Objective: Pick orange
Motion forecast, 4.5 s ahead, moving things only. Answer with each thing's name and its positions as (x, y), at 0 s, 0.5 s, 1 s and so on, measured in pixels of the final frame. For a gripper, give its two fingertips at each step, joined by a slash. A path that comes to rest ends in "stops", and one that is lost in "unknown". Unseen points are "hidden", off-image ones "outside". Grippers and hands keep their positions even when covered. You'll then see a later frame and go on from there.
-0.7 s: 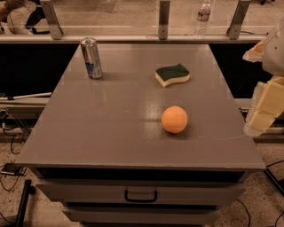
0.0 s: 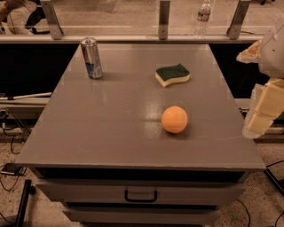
orange: (174, 120) (174, 120) (174, 120) (174, 120) (174, 120) (175, 121) (175, 126) (173, 122) (170, 119) (170, 114)
robot gripper: (250, 135)/(238, 59) (235, 139)/(217, 69) (220, 143)/(197, 80) (207, 146)/(180, 89) (199, 147)/(172, 93) (188, 146)/(166, 101) (174, 141)/(162, 115) (170, 134)/(158, 111) (166, 128)/(154, 107) (166, 122)/(155, 102)

